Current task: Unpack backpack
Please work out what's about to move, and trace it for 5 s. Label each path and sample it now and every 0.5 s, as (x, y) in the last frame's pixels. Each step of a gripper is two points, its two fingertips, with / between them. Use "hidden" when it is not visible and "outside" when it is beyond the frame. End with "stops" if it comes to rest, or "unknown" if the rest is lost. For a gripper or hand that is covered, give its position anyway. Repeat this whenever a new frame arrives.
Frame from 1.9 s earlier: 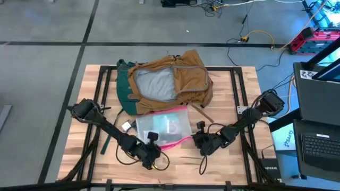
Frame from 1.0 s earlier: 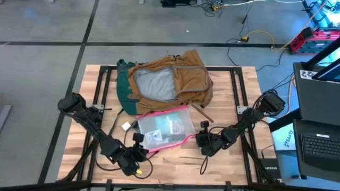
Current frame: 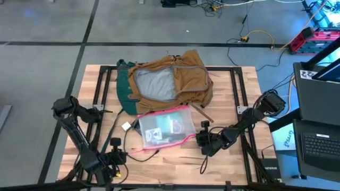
left gripper: (128, 153)/(128, 154) (128, 152)/(128, 154) (134, 145)/(133, 151) (141, 137)/(141, 142) (149, 137)/(149, 143) (155, 133)/(153, 138) (149, 105)/(147, 110) (145, 101)/(144, 106) (142, 98)/(141, 102) (143, 94)/(142, 99) (143, 93)/(142, 99)
right gripper: (195, 134)/(195, 135) (195, 134)/(195, 135) (195, 135)/(195, 136) (192, 137)/(192, 138) (190, 139)/(190, 140) (189, 139)/(189, 140) (189, 140)/(189, 141) (187, 142)/(187, 144) (185, 144)/(185, 147) stops

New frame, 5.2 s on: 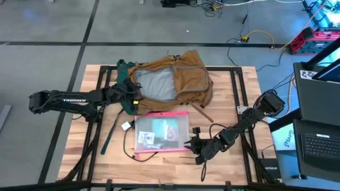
left gripper: (142, 94)/(141, 99) (139, 94)/(138, 99) (139, 96)/(138, 101) (140, 98)/(137, 101) (136, 101)/(134, 104) (137, 100)/(136, 101) (137, 100)/(136, 101) (138, 100)/(137, 101) (136, 100)/(135, 101) (135, 102)/(134, 104) (133, 108)/(132, 109)
right gripper: (184, 143)/(184, 146) (184, 143)/(184, 146) (184, 142)/(184, 146) (184, 142)/(184, 145) (184, 142)/(184, 145) (183, 142)/(183, 146) (181, 144)/(181, 148) (180, 144)/(180, 148) (178, 142)/(178, 145) (177, 146)/(178, 149) (172, 152)/(173, 156)

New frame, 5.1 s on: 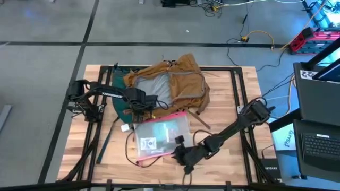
brown and green backpack: (161, 91) (161, 91) (161, 91) (161, 91) (161, 91) (162, 92) (163, 97) (163, 104) (162, 107) stops
clear pouch with pink trim: (163, 135) (163, 135) (163, 135) (163, 135) (163, 135) (169, 136) (179, 138) (181, 132) (178, 116) (176, 94) (168, 101)
white charger block: (125, 128) (125, 128) (125, 128) (125, 128) (125, 128) (125, 129) (126, 134) (127, 142) (127, 147) stops
black cable: (138, 151) (138, 151) (138, 151) (138, 151) (138, 151) (139, 151) (141, 154) stops
gray e-reader: (146, 129) (146, 129) (146, 129) (146, 129) (146, 129) (147, 129) (150, 133) (151, 142) (151, 147) stops
left gripper: (133, 109)/(132, 110) (133, 109)/(132, 110) (133, 109)/(132, 110) (133, 109)/(132, 110) (133, 109)/(132, 110) (135, 110)/(134, 112) (138, 116)/(137, 118) (136, 124)/(135, 125) (135, 128)/(134, 130) stops
right gripper: (171, 153)/(172, 158) (169, 149)/(171, 154) (169, 148)/(172, 153) (169, 146)/(172, 151) (172, 145)/(174, 148) (179, 145)/(181, 145) (189, 140)/(190, 141) (189, 131)/(191, 131) (184, 114)/(185, 114) (178, 92)/(179, 93) (169, 100)/(170, 102)

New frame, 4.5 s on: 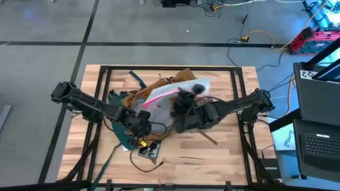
clear pouch with pink trim: (176, 94) (168, 101) (160, 108) (158, 110) (157, 110) (155, 110) (155, 109) (155, 108) (156, 107) (153, 107) (151, 107)
left gripper: (135, 130)/(134, 132) (134, 130)/(133, 132) (134, 130)/(133, 132) (134, 129)/(133, 131) (135, 127)/(133, 130) (136, 125)/(133, 129) (138, 117)/(135, 122) (136, 111)/(134, 115) (134, 108)/(133, 111) (130, 106)/(130, 107) (131, 107)/(130, 109)
right gripper: (178, 92)/(179, 93) (169, 100)/(170, 102) (161, 108)/(161, 110) (157, 109)/(157, 110) (154, 108)/(154, 109) (151, 106)/(152, 108) (150, 108)/(151, 110) (151, 109)/(152, 111) (156, 111)/(156, 114) (162, 112)/(162, 117) (158, 105)/(158, 110)

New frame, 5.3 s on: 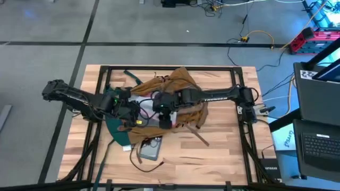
right gripper: (154, 106)/(155, 110) (172, 104)/(173, 109) (189, 94)/(190, 99) (187, 93)/(188, 97) (186, 93)/(186, 95) (183, 91)/(184, 93) (180, 90)/(180, 91) (179, 86)/(179, 88) (181, 88)/(181, 91) (184, 99)/(184, 104) (182, 101)/(183, 106)

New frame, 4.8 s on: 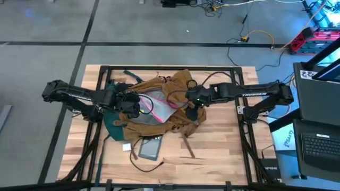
brown and green backpack: (157, 107) (157, 107) (158, 109) (161, 111) (163, 111) stops
clear pouch with pink trim: (153, 107) (153, 107) (155, 110) (157, 113) (156, 111) (155, 110) (155, 115) (153, 117) (153, 117) (157, 115) (154, 117)
left gripper: (131, 102)/(130, 104) (131, 102)/(130, 104) (133, 103)/(132, 105) (137, 104)/(136, 107) (142, 103)/(141, 107) (144, 103)/(142, 108) (146, 113)/(143, 117) (145, 122)/(143, 126) (148, 127)/(146, 129) (158, 115)/(157, 117) (160, 108)/(159, 110)
right gripper: (184, 101)/(185, 106) (178, 102)/(178, 106) (178, 98)/(178, 100) (178, 94)/(178, 96) (178, 93)/(178, 95) (178, 94)/(178, 95) (178, 94)/(178, 96) (177, 95)/(177, 96) (177, 95)/(177, 97) (176, 98)/(176, 100) (174, 102)/(174, 103)

